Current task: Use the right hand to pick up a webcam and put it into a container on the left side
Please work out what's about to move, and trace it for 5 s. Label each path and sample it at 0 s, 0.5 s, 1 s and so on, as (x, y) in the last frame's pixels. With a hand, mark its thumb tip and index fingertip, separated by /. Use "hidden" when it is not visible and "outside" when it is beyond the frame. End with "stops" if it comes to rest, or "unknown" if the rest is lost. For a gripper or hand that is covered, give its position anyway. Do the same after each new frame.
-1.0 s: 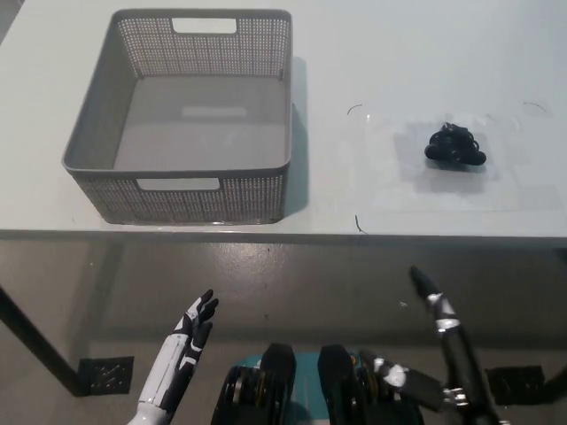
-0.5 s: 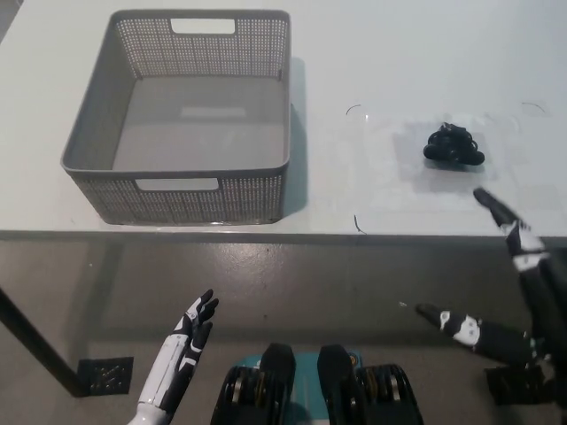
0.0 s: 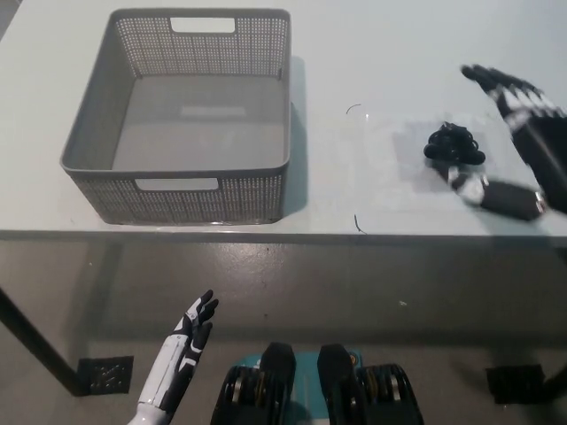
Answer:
black webcam: (455, 146) (455, 146) (455, 146) (455, 146) (455, 146) (455, 146) (455, 146) (455, 148) (464, 143) (476, 130) (498, 78)
left robot hand: (209, 324)/(211, 291) (210, 324)/(212, 292) (211, 323)/(214, 291) (212, 323)/(215, 291) (214, 322)/(218, 290) (218, 322)/(221, 285) (220, 321)/(222, 282) (221, 320)/(225, 280) (224, 308)/(227, 267) (225, 304)/(228, 263) (226, 303)/(229, 262)
right robot hand: (431, 163)/(463, 69) (437, 114)/(455, 51) (444, 142)/(465, 92) (440, 148)/(463, 101) (440, 135)/(460, 89) (433, 129)/(451, 86) (422, 157)/(450, 111) (422, 161)/(450, 127) (440, 142)/(455, 123) (457, 126)/(470, 114) (476, 73)/(493, 60)

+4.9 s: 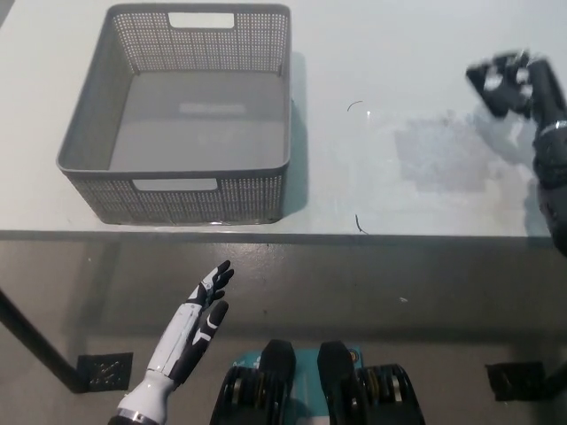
black webcam: (498, 78) hidden hidden (196, 6) (187, 99) (187, 127) (186, 149) stops
left robot hand: (226, 303)/(229, 262) (226, 302)/(229, 260) (230, 308)/(234, 267) (242, 313)/(245, 270) (247, 313)/(252, 270) (254, 316)/(259, 272) (259, 321)/(262, 275) (259, 321)/(263, 277) (253, 328)/(260, 285) (242, 362)/(246, 321) (221, 348)/(226, 308)
right robot hand: (476, 73)/(493, 60) outside outside (182, 5)/(198, 0) (173, 95)/(182, 67) (176, 121)/(194, 73) (153, 76)/(195, 2) outside (342, 82)/(416, 0) (422, 316)/(485, 231) (407, 370)/(455, 303)

